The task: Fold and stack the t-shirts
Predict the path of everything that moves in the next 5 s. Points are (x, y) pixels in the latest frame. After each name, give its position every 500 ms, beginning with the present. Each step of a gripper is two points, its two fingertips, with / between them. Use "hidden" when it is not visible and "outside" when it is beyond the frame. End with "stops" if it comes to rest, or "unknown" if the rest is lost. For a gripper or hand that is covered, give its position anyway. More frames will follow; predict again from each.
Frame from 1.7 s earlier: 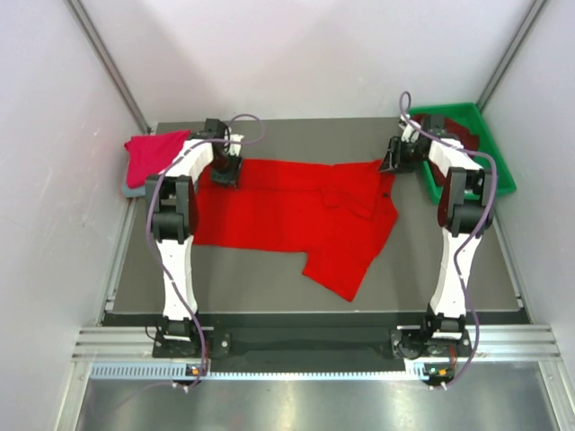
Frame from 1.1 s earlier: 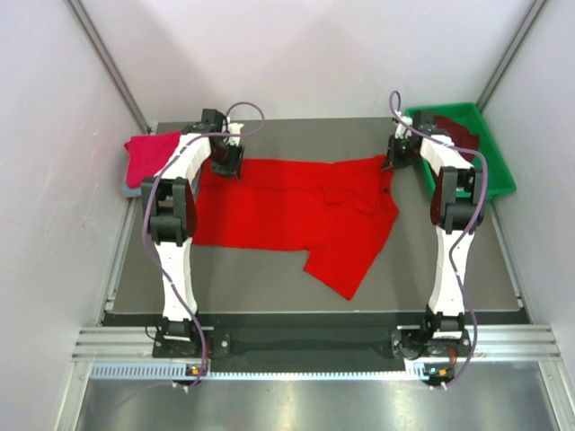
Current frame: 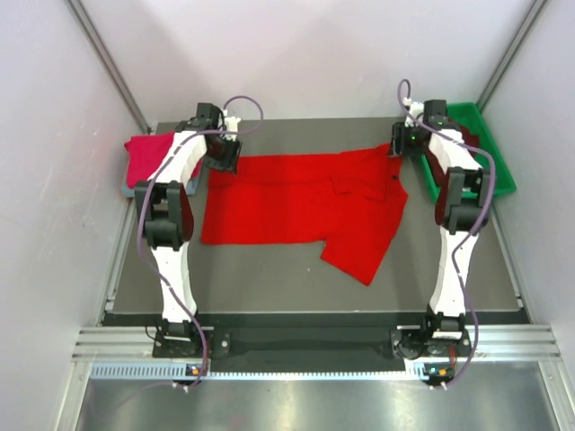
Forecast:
robot's left gripper: (225, 172)/(236, 175) (206, 195)/(217, 201) (203, 204)/(214, 210) (202, 194)/(214, 200) (200, 196)/(212, 202) (195, 204)/(207, 209) (188, 213)/(201, 214) (197, 238)/(207, 234) (200, 241)/(209, 237) (207, 242)/(207, 242) (202, 228)/(202, 228)
robot's right gripper: (389, 155)/(401, 154) (370, 197)/(377, 187) (355, 272)/(354, 263) (365, 292)/(364, 285) (366, 289)/(365, 284) (367, 285)/(366, 279) (368, 283)/(368, 283) (367, 253)/(367, 253) (370, 251)/(370, 250) (371, 249)/(371, 249) (393, 222)/(393, 221)

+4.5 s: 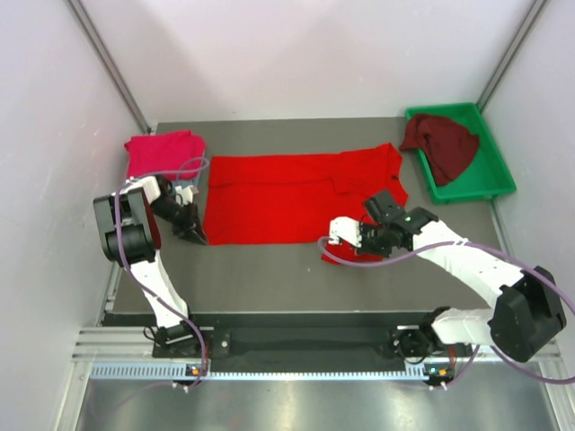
red t-shirt: (313, 203) (310, 197) (311, 188) (310, 182) stops
robot's left gripper: (207, 242)/(207, 242) (202, 228)/(202, 228) (201, 202)/(201, 202) (211, 188)/(211, 188) (212, 185)/(212, 185) (210, 181)/(214, 180) (214, 178)/(222, 176) (236, 189)/(243, 187) (236, 195)/(243, 193) stops
robot's right gripper: (372, 249)/(372, 249) (393, 221)/(393, 221) (395, 194)/(395, 194) (390, 154)/(390, 154) (378, 141)/(378, 141) (378, 143)/(378, 143) (380, 144)/(384, 139) (357, 159)/(366, 150) (339, 184)/(347, 175) (348, 179)/(349, 178) (337, 164)/(340, 161)

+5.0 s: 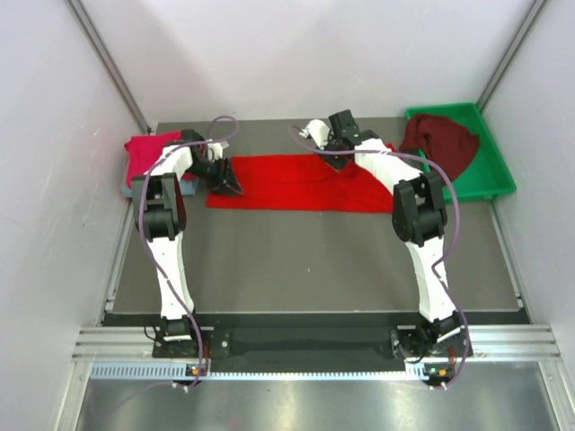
robot's left gripper: (237, 196)/(243, 193) (236, 195)/(243, 193) (232, 168)/(239, 167) (233, 173)/(241, 172) (238, 181)/(246, 181) (223, 160)/(238, 162) (212, 164)/(225, 165) (215, 166)/(215, 166) (215, 177)/(215, 177) (219, 190)/(219, 190) (225, 204)/(225, 204)
robot's right gripper: (333, 166)/(338, 159) (354, 158)/(363, 149) (356, 172)/(367, 169) (363, 182)/(376, 182) (360, 161)/(373, 163) (362, 160)/(375, 161) (373, 167)/(388, 167) (378, 194)/(393, 195) (384, 184)/(399, 184) (382, 169)/(396, 168) (376, 158)/(391, 156)

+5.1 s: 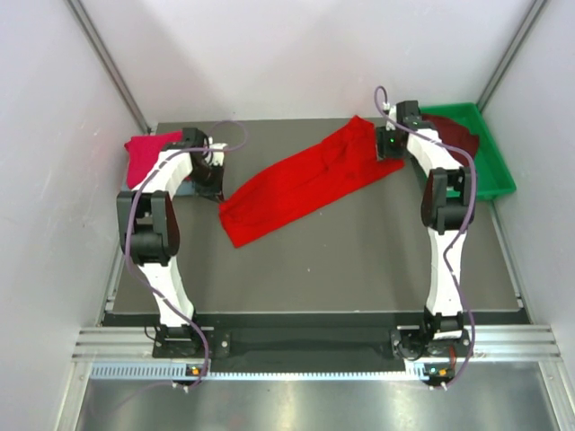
red t-shirt: (312, 181) (310, 182) (310, 182) (308, 184) (306, 185) (305, 187) stops
robot's left gripper: (223, 202)/(223, 202) (216, 201)/(216, 201) (216, 202)/(216, 202) (216, 221)/(216, 221) (216, 235)/(222, 236) (210, 176)/(218, 177) (239, 231)/(243, 232) (243, 244)/(247, 245) (254, 248)/(258, 250) (260, 257)/(263, 259) (280, 271)/(284, 273)
robot's right gripper: (378, 160)/(394, 158) (395, 157)/(410, 159) (391, 166)/(403, 168) (392, 153)/(392, 153) (375, 139)/(387, 141) (381, 130)/(402, 134) (362, 123)/(382, 126) (348, 131)/(368, 133) (340, 142)/(358, 145) stops

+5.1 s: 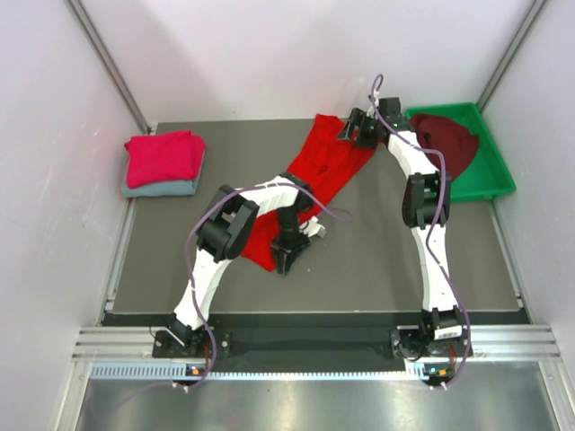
red t-shirt: (303, 190) (303, 190) (303, 190) (303, 191) (305, 193) (312, 197) (313, 200) (310, 201) (310, 203) stops
robot's left gripper: (282, 273)/(285, 275) (267, 245)/(274, 254) (266, 253)/(272, 261) (265, 264)/(270, 270) (272, 272)/(272, 272) (305, 279)/(305, 279) (306, 284)/(306, 284) (296, 286)/(296, 286) (300, 292)/(300, 292) (308, 292)/(309, 300) (293, 225)/(301, 243)
robot's right gripper: (338, 139)/(354, 145) (347, 138)/(363, 144) (350, 135)/(367, 141) (352, 135)/(369, 141) (354, 136)/(371, 142) (361, 134)/(378, 141) (369, 133)/(386, 140) (351, 140)/(367, 147) (352, 137)/(368, 144) (353, 133)/(370, 140) (376, 140)/(397, 148)

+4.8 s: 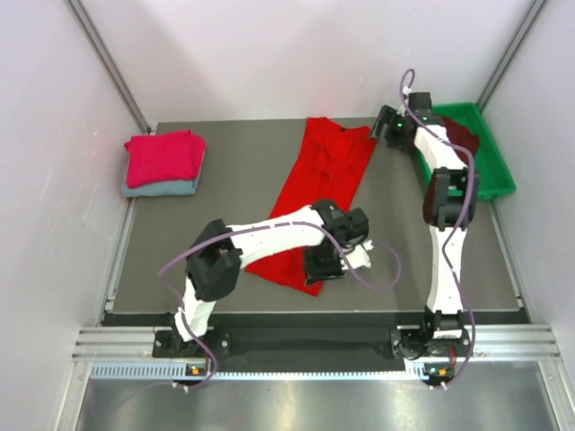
robot's left gripper: (306, 273)/(307, 284) (246, 192)/(259, 202) (263, 162)/(277, 168) (280, 146)/(292, 146) (288, 144)/(298, 143) (303, 151)/(310, 150) (306, 151)/(309, 151) (302, 149)/(302, 149) (298, 151)/(303, 150) (272, 162)/(280, 157) (255, 210)/(264, 206)
robot's right gripper: (368, 138)/(387, 146) (351, 165)/(374, 170) (344, 206)/(368, 204) (333, 222)/(356, 212) (307, 231)/(328, 222) (311, 240)/(332, 232) (310, 241)/(330, 234) (309, 250)/(330, 243) (319, 250)/(340, 243) (343, 244)/(366, 237) (352, 166)/(375, 166)

